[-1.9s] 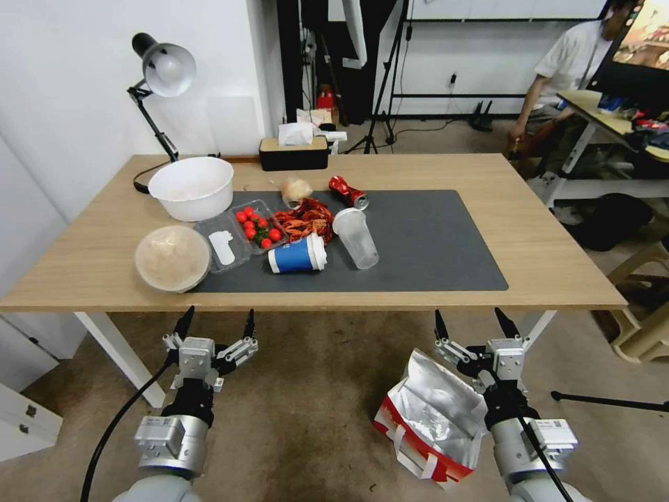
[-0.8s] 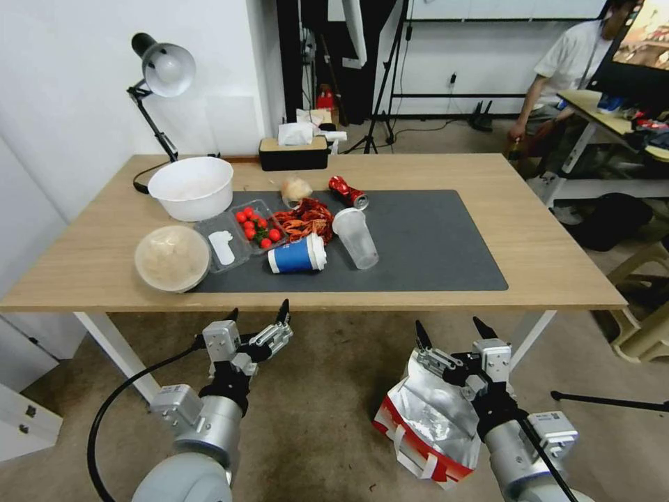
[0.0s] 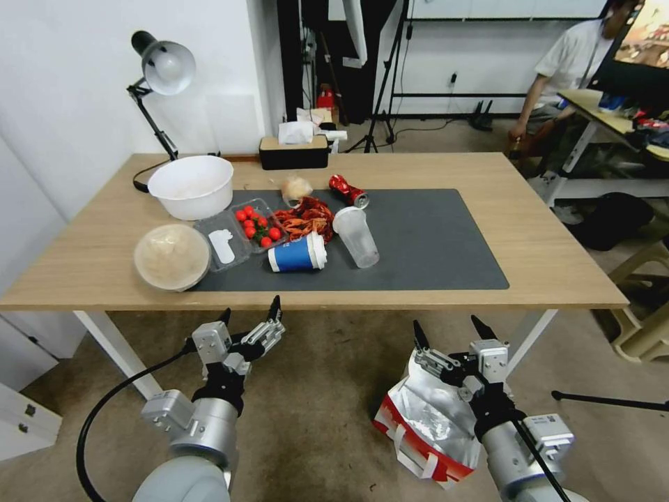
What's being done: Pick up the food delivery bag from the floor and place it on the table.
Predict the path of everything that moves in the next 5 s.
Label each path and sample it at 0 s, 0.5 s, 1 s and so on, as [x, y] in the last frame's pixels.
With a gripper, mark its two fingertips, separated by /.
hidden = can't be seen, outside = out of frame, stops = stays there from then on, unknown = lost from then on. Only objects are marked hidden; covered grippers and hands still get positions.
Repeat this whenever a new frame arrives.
red and white food delivery bag: [432, 418] [434, 417] [436, 415] [439, 412] [442, 409] [444, 407] [446, 405] [449, 402] [451, 400] [453, 397] [456, 394]

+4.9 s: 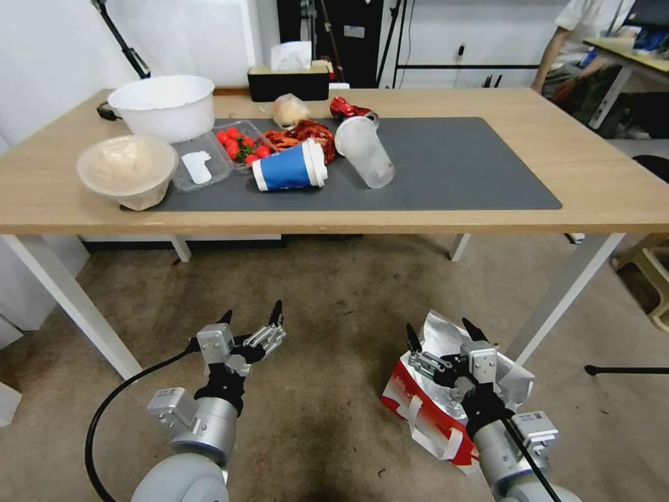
red and white food delivery bag: [456, 394] [459, 391] [461, 388] [464, 385] [467, 382] [471, 378] [473, 376] stops
robot's right gripper: [463, 320]/[409, 325] [462, 320]/[408, 326] [462, 320]/[409, 326] [461, 321]/[407, 327] [460, 322]/[407, 328] [460, 322]/[407, 328] [461, 322]/[408, 328] [460, 323]/[407, 329] [476, 303]/[422, 312] [475, 274]/[432, 296] [480, 268]/[449, 295]

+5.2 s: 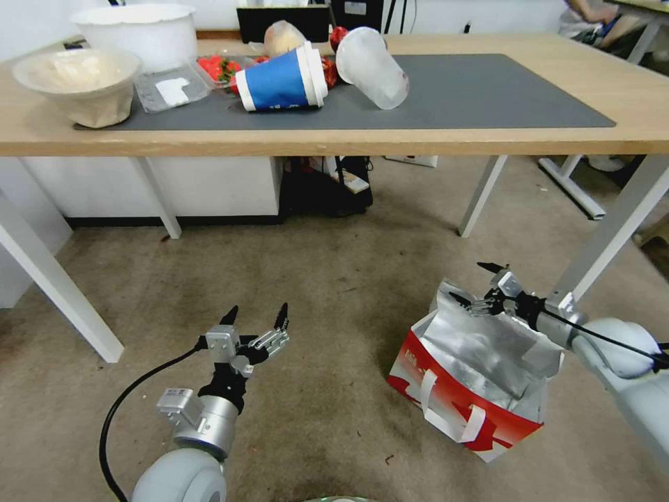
red and white food delivery bag: [476, 372] [476, 372] [476, 372] [472, 373] [462, 376] [433, 388] [401, 400] [388, 406] [387, 409] [391, 411] [394, 416]
robot's left gripper: [240, 307]/[287, 304] [236, 309]/[283, 306] [235, 310]/[281, 306] [234, 311]/[280, 306] [231, 309]/[278, 304] [224, 304]/[271, 298] [222, 304]/[269, 297] [219, 303]/[266, 295] [216, 302]/[264, 293] stops
robot's right gripper: [477, 265]/[450, 294] [455, 269]/[437, 298] [448, 283]/[436, 307] [444, 293]/[438, 304] [436, 294]/[436, 294] [406, 288]/[406, 289] [404, 293]/[404, 293] [407, 295]/[407, 295] [408, 299]/[408, 299] [411, 300]/[411, 300] [410, 310]/[410, 310]

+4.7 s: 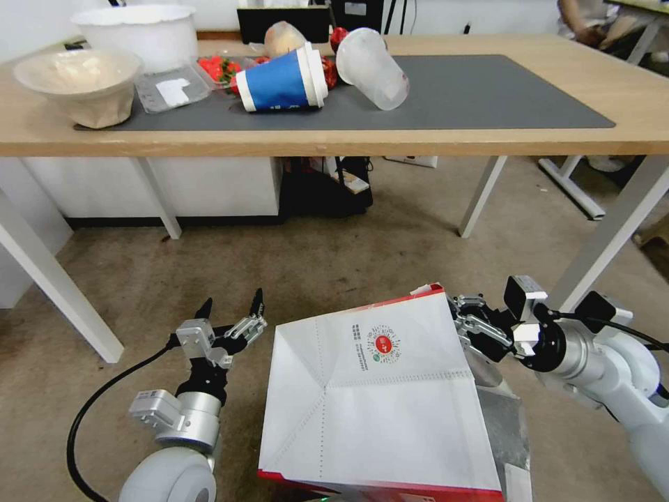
red and white food delivery bag: [393, 413] [394, 418] [396, 424] stops
robot's right gripper: [411, 304]/[411, 304] [411, 311]/[411, 311] [410, 315]/[410, 315] [410, 317]/[411, 318] stops

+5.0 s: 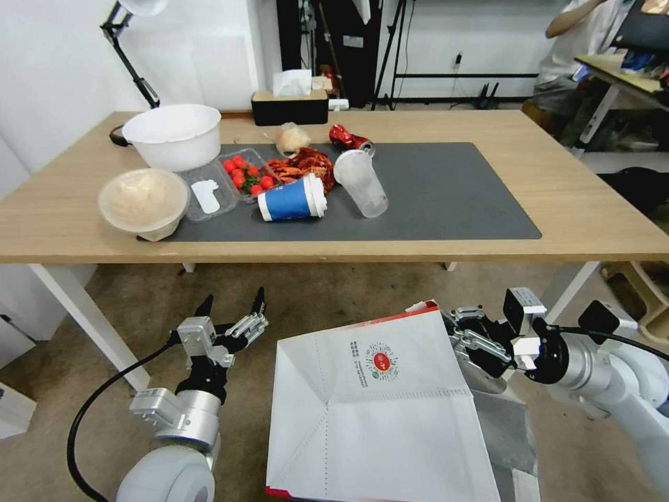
red and white food delivery bag: [396, 429] [396, 429] [397, 430] [398, 430] [398, 430] [398, 430] [398, 430] [400, 432] [401, 431] [411, 391] [437, 300]
robot's right gripper: [407, 321]/[407, 321] [407, 320]/[407, 321] [407, 322]/[407, 323] [407, 323]/[407, 323] [407, 322]/[407, 323] [408, 322]/[408, 323] [409, 321]/[409, 322] [409, 323]/[409, 323] [410, 324]/[410, 325] [420, 293]/[420, 293] [488, 153]/[488, 153]

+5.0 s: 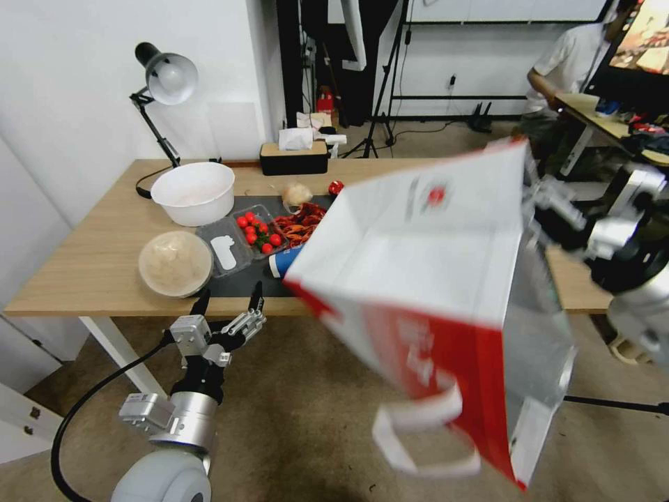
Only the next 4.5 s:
red and white food delivery bag: [437, 300] [476, 229] [486, 212] [488, 208] [482, 197] [458, 191] stops
robot's left gripper: [212, 290]/[261, 282] [209, 289]/[258, 281] [212, 292]/[260, 283] [212, 293]/[260, 285] [211, 293]/[260, 285] [210, 292]/[258, 284] [204, 286]/[254, 278] [199, 287]/[250, 281] [207, 308]/[255, 305] [207, 321]/[254, 320]
robot's right gripper: [488, 153]/[488, 153] [549, 98]/[548, 98] [558, 121]/[558, 121] [560, 123]/[560, 123] [572, 124]/[559, 115] [574, 133]/[541, 115] [563, 142]/[514, 140] [530, 180]/[477, 194] [515, 292]/[467, 293] [498, 317]/[452, 319]

